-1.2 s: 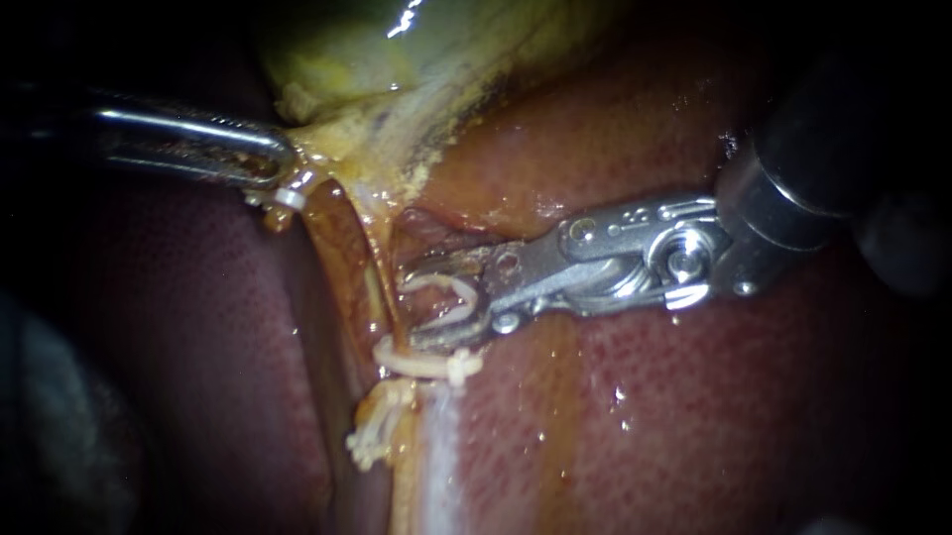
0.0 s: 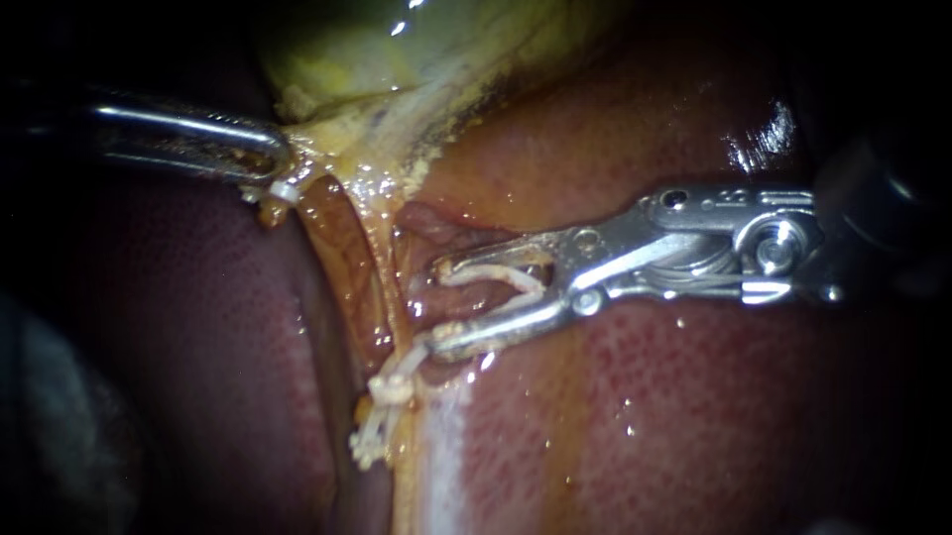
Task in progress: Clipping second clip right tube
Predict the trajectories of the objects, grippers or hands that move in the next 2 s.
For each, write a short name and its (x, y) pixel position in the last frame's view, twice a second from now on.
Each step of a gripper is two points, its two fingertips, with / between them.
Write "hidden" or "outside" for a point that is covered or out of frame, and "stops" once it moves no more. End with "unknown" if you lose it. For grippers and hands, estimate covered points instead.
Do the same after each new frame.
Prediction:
white surgical clip: (486, 299) (440, 327) (393, 355) (368, 381) (353, 374)
white locked clip: (400, 372) (387, 378) (374, 384) (353, 394) (340, 404)
thin tissue tube: (396, 312) (388, 311) (379, 309) (367, 311) (362, 311)
right gripper: (434, 270)/(427, 348) (385, 302)/(376, 374) (336, 333)/(325, 400) (309, 356)/(301, 430) (288, 366)/(285, 395)

